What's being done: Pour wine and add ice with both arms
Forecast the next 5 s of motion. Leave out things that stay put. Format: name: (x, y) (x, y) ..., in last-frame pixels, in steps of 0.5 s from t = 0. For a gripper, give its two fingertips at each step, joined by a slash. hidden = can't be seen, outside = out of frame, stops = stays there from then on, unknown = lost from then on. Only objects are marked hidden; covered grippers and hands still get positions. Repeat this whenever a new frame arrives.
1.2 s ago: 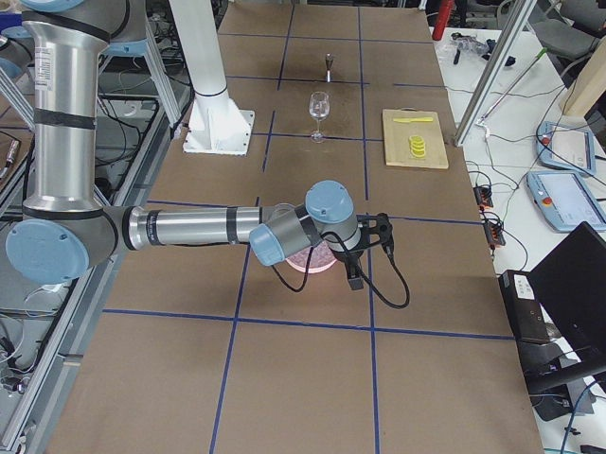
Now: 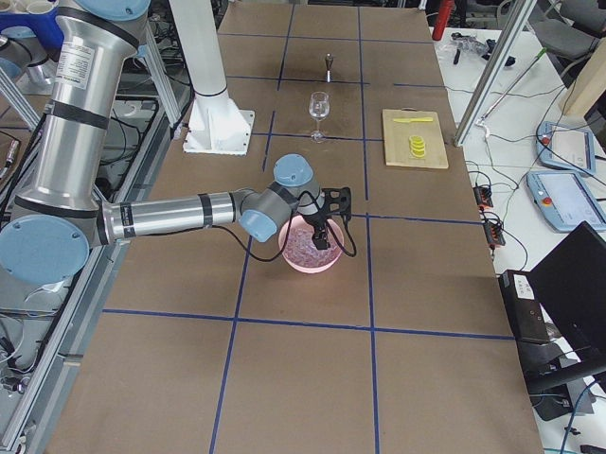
clear ice cube: (309, 250) (309, 250) (309, 250) (309, 250) (309, 249) (314, 233) (323, 207) (330, 173) (333, 127) (332, 101) (327, 98)
robot's right gripper: (329, 220)/(328, 246) (324, 225)/(320, 247) (320, 235)/(316, 248) (317, 241)/(314, 253) (316, 240)/(313, 252) (315, 242)/(314, 249) (322, 218)/(321, 225) (341, 166)/(340, 172) (340, 118)/(339, 123) (332, 90)/(333, 95) (327, 89)/(327, 94)

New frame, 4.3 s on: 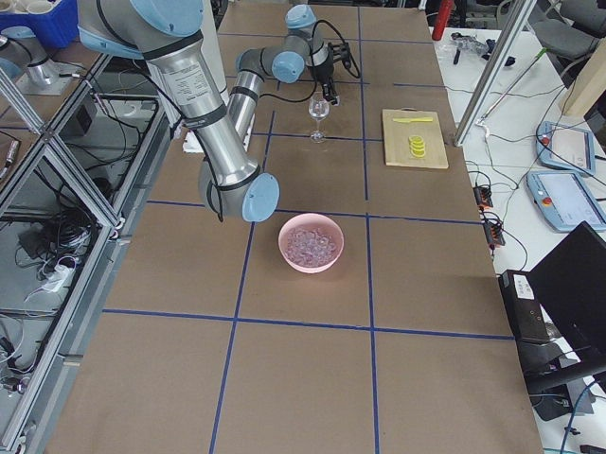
clear ice cube: (334, 103) (329, 100) (324, 96) (319, 93) (319, 95) (318, 97) hidden hidden hidden hidden (319, 113)
robot's right gripper: (335, 101)/(335, 106) (330, 88)/(331, 93) (323, 90)/(324, 94) (319, 90)/(320, 94) (318, 90)/(319, 95) (315, 82)/(318, 98) (330, 89)/(332, 105) (353, 124)/(361, 140) (360, 193)/(371, 213) (342, 266)/(351, 291) (318, 298)/(321, 329)

